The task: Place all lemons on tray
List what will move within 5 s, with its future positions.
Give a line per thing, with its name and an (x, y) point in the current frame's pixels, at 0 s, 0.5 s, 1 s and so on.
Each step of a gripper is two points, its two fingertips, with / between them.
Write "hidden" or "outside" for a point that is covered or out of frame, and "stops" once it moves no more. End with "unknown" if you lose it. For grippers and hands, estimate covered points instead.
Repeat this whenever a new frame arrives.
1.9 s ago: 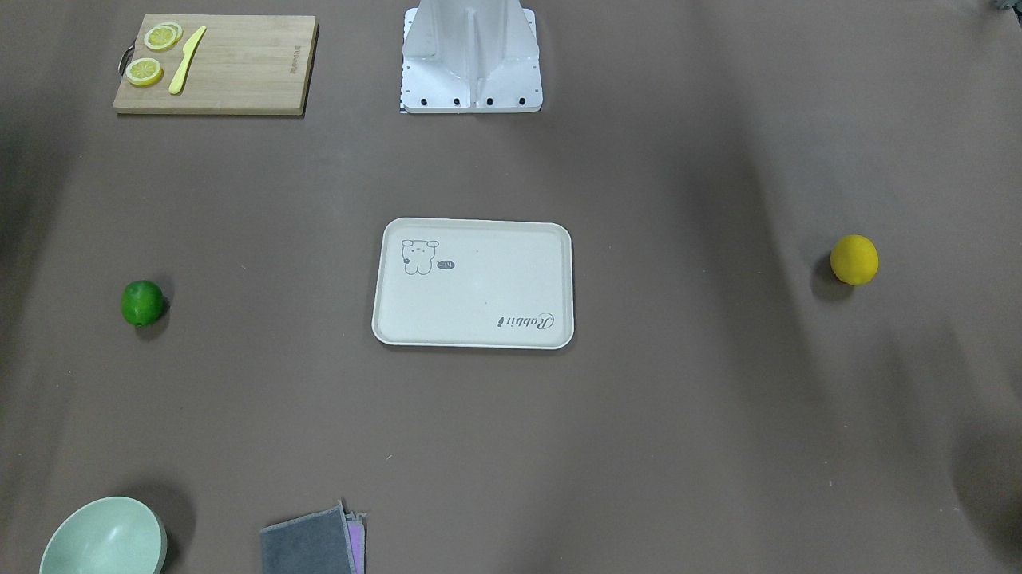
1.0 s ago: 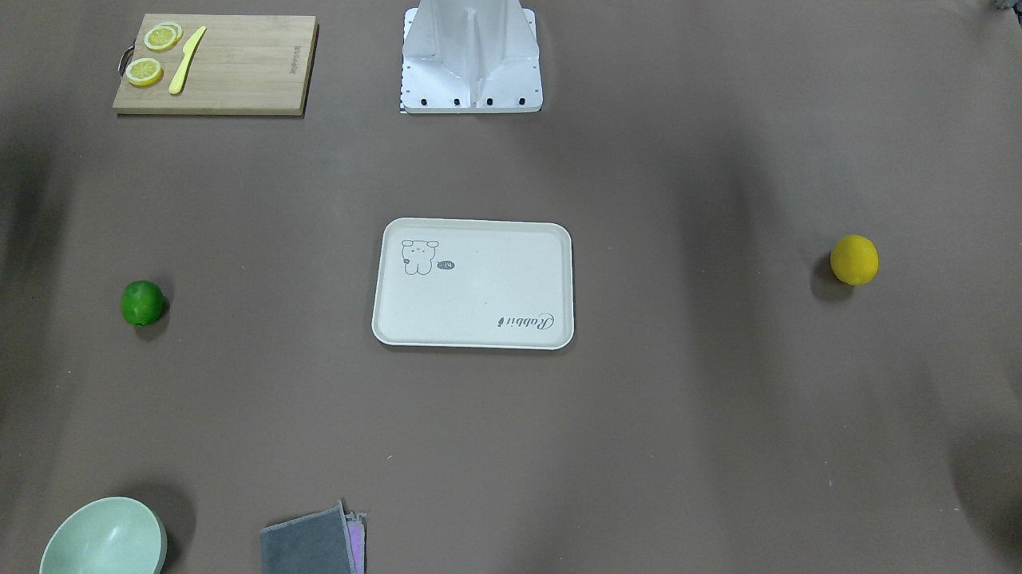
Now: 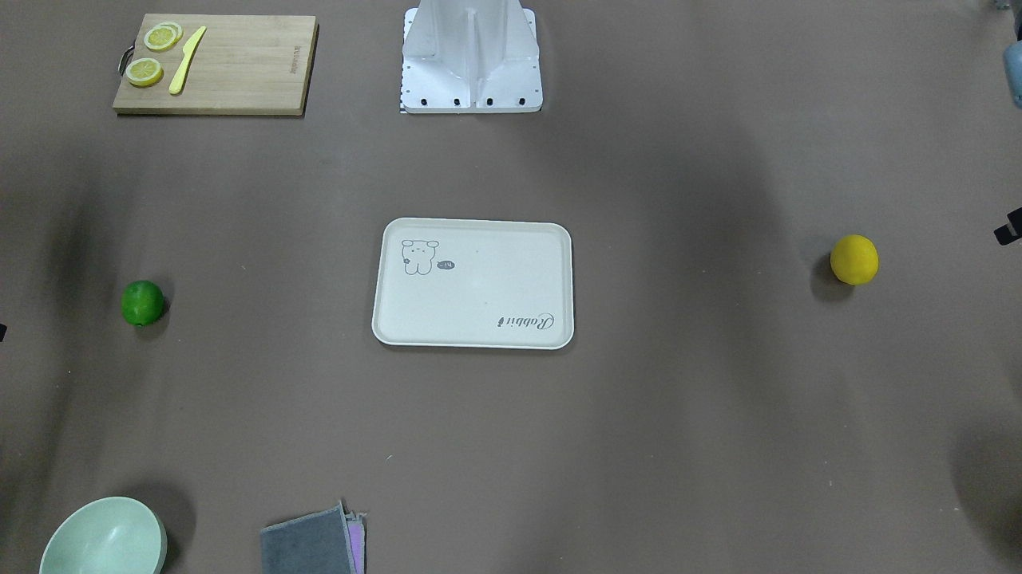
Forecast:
green lime: (144, 303) (144, 303) (144, 303) (144, 303) (144, 303) (144, 303) (144, 303) (137, 307) (120, 318) (146, 332) (233, 324)
yellow lemon: (854, 260) (854, 260) (854, 260) (854, 260) (850, 257) (846, 253) (842, 249) (841, 247) (844, 245) (829, 226) (776, 230)
robot's left gripper: outside/(1003, 238) (1003, 252)/(949, 260) (939, 256)/(890, 265) (909, 255)/(861, 263) (909, 266)/(862, 273) (885, 268)/(840, 278) (867, 261)/(823, 267) (871, 250)/(828, 253) (858, 249)/(826, 252) (839, 226)/(806, 229) (817, 228)/(778, 232)
robot's right gripper: outside (62, 342)/outside (105, 337)/(37, 341) (129, 327)/(64, 331) (148, 317)/(86, 322) (162, 310)/(102, 313) (172, 301)/(116, 305) (160, 305)/(126, 307) (141, 319)/(106, 321) (179, 332)/(143, 335) (261, 335)/(223, 335)

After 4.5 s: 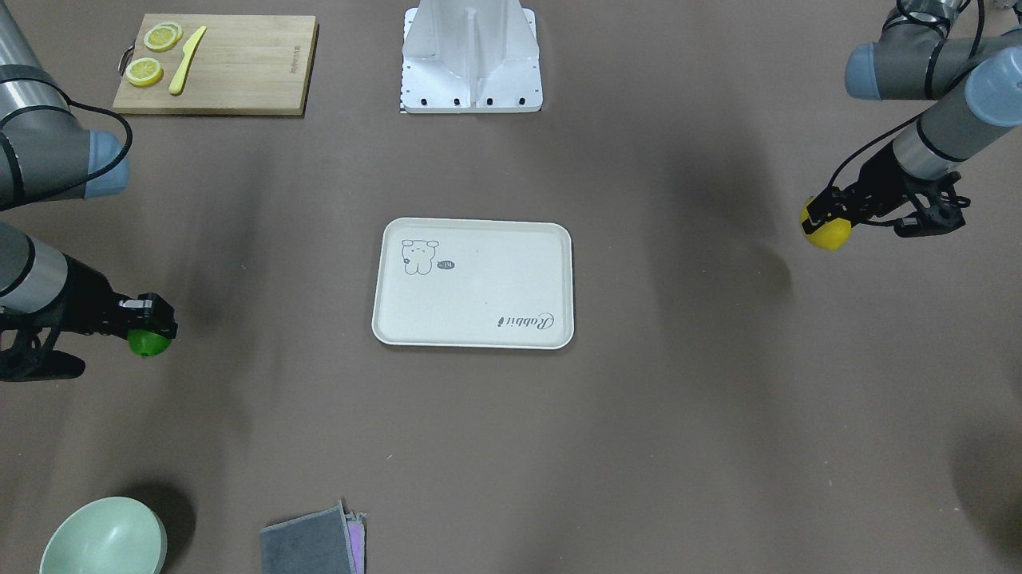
green lime: (148, 333) (240, 323) (328, 313) (358, 304) (388, 295) (409, 290) (410, 293) stops
yellow lemon: (827, 225) (772, 231) (716, 236) (662, 237) (607, 238) (567, 241) (558, 245) (549, 250) (542, 255) stops
robot's left gripper: (838, 225)/(804, 228) (813, 229)/(774, 233) (732, 231)/(687, 237) (652, 228)/(608, 236) (608, 233)/(566, 241) (577, 235)/(537, 243) (567, 245)/(530, 252) (564, 253)/(527, 259) (568, 248)/(523, 255) (579, 228)/(526, 236) (672, 233)/(615, 240)
robot's right gripper: (185, 333)/(149, 336) (268, 334)/(231, 334) (353, 311)/(318, 310) (397, 287)/(363, 287) (420, 285)/(387, 284) (428, 287)/(388, 287) (430, 294)/(370, 294) (361, 322)/(299, 323) (206, 338)/(140, 345) (41, 312)/outside outside

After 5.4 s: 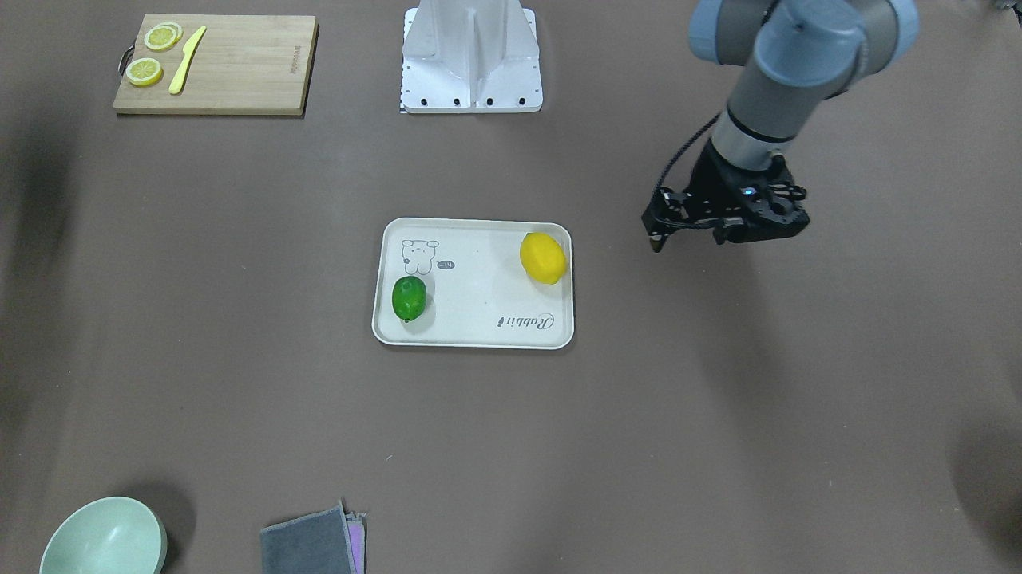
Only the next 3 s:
robot's left gripper: (769, 254)/(710, 260) (894, 254)/(833, 260) (949, 225)/(897, 230) (961, 196)/(916, 203) outside/(987, 194) outside outside

